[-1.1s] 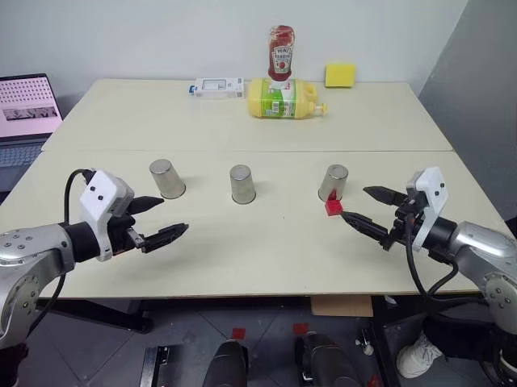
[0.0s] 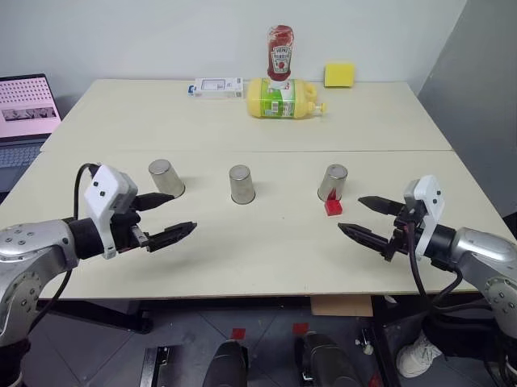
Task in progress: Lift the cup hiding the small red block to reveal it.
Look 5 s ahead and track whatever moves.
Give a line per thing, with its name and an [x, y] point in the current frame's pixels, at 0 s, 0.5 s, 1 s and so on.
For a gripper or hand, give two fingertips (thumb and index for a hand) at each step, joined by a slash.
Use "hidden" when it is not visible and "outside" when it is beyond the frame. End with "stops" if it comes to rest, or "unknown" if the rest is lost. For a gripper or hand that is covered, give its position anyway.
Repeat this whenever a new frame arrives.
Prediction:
small red block: [333, 208] [333, 208] [333, 208] [333, 208] hidden hidden hidden hidden hidden [242, 186] [242, 186]
metal cup: [333, 183] [333, 183] [333, 181] [324, 171] [273, 164] [239, 180] [239, 180] [239, 180] [226, 173] [212, 166] [207, 175]
metal cup: [242, 185] [242, 185] [242, 185] [247, 186] [282, 189] [329, 182] stops
left gripper: [174, 197]/[197, 224] [176, 199]/[197, 227] [179, 204]/[199, 232] [181, 202]/[200, 230] [180, 198]/[200, 225] [189, 187]/[210, 210] [215, 174]/[236, 192] [245, 172]/[258, 182] [231, 162]/[244, 172] [218, 153]/[230, 162] [206, 150]/[223, 162]
right gripper: [358, 199]/[338, 224] [355, 205]/[337, 231] [355, 205]/[336, 233] [355, 207]/[337, 234] [352, 206]/[333, 234] [339, 202]/[322, 232] [327, 199]/[309, 229] [327, 200]/[309, 230] [327, 202]/[309, 232] [326, 205]/[309, 235] [324, 202]/[306, 231]
hand on the left: outside outside [419, 163]/[389, 158] [337, 173]/[310, 174] [289, 161]/[266, 157] [281, 151]/[259, 149] outside outside outside outside outside
hand on the right: outside outside outside [398, 123]/[389, 118] [276, 180]/[269, 184] [327, 150]/[317, 135] outside outside outside outside outside

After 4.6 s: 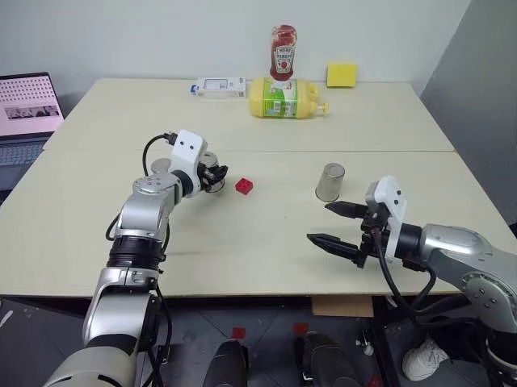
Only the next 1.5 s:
metal cup: [211, 173] [206, 176] [201, 180] [200, 181]
left gripper: [216, 159]/[228, 168] [203, 148]/[222, 160] [191, 137]/[217, 153] [171, 135]/[200, 156]
right gripper: [324, 206]/[306, 235] [324, 201]/[306, 230] [324, 196]/[305, 225] [326, 192]/[307, 221]

